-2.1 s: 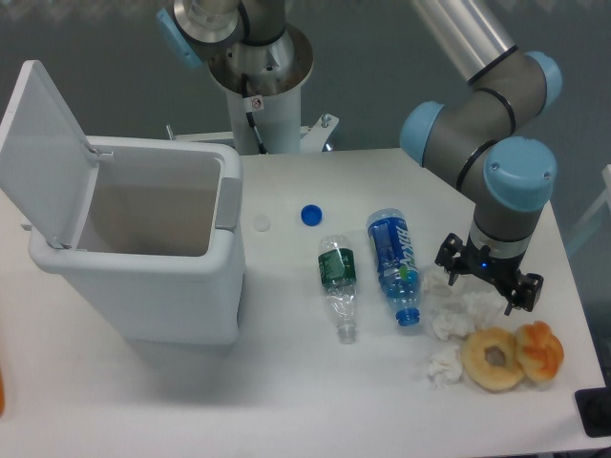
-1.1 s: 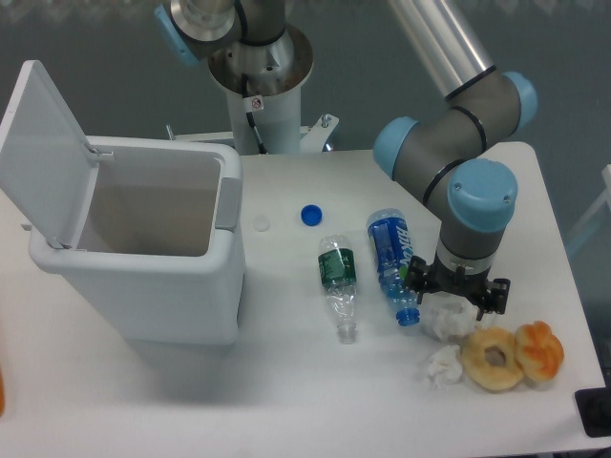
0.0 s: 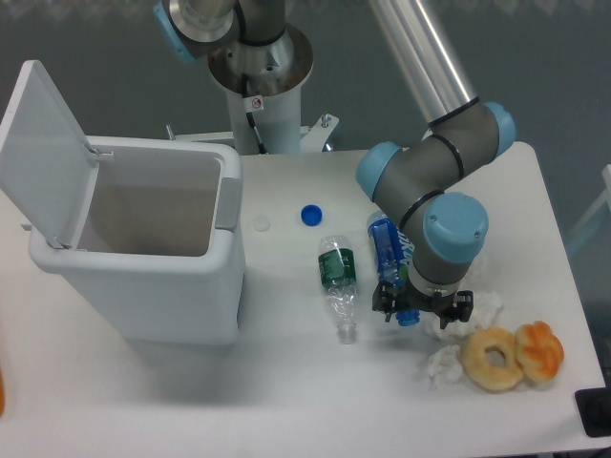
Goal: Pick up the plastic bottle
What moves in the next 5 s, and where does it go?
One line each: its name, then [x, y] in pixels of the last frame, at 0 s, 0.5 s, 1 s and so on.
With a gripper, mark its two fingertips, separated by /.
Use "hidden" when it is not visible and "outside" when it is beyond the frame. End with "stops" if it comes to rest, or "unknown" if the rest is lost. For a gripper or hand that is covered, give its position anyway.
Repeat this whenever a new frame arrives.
blue-labeled plastic bottle: [394, 264] [394, 264] [444, 244] [486, 238] [537, 227] hidden hidden hidden hidden hidden hidden
gripper: [440, 323]/[390, 317] [434, 323]/[389, 319] [424, 324]/[397, 322] [418, 325]/[402, 323] [452, 314]/[397, 310] [516, 224]/[462, 224] [552, 199]/[497, 199] [548, 213]/[492, 212] [526, 232]/[469, 230] [529, 224]/[474, 222] [579, 202]/[524, 202]

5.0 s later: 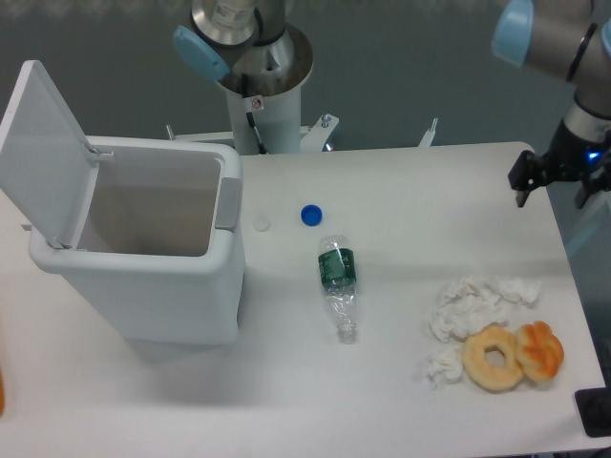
blue-labeled plastic bottle: hidden hidden hidden hidden hidden hidden hidden hidden [405, 324] [400, 319] [394, 315]
gripper: [579, 202]/[524, 202] [602, 189]/[547, 189] [599, 212]/[545, 209] [602, 222]/[547, 218] [595, 232]/[540, 226] [593, 235]/[539, 230] [600, 241]/[545, 237] [559, 246]/[502, 244] [520, 264]/[464, 260] [450, 279]/[394, 269] [423, 278]/[365, 260]

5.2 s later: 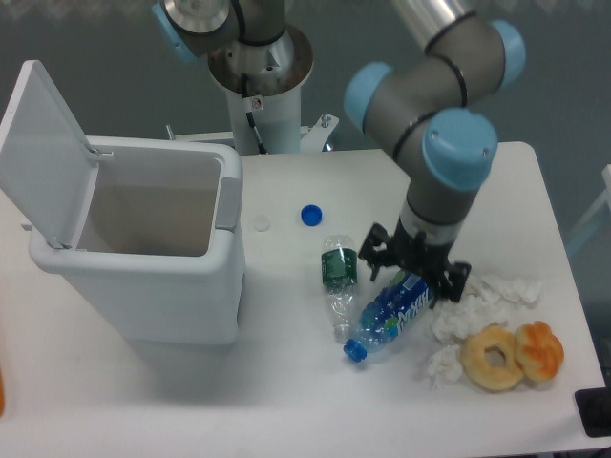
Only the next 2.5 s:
blue-labeled plastic bottle: [391, 313] [392, 314] [393, 316] [398, 321] [402, 326] [404, 323]
gripper: [428, 297]/[375, 270] [430, 352]/[381, 323] [433, 340]/[387, 310] [426, 325]/[382, 296] [429, 336]/[386, 308] [410, 326]/[397, 317]

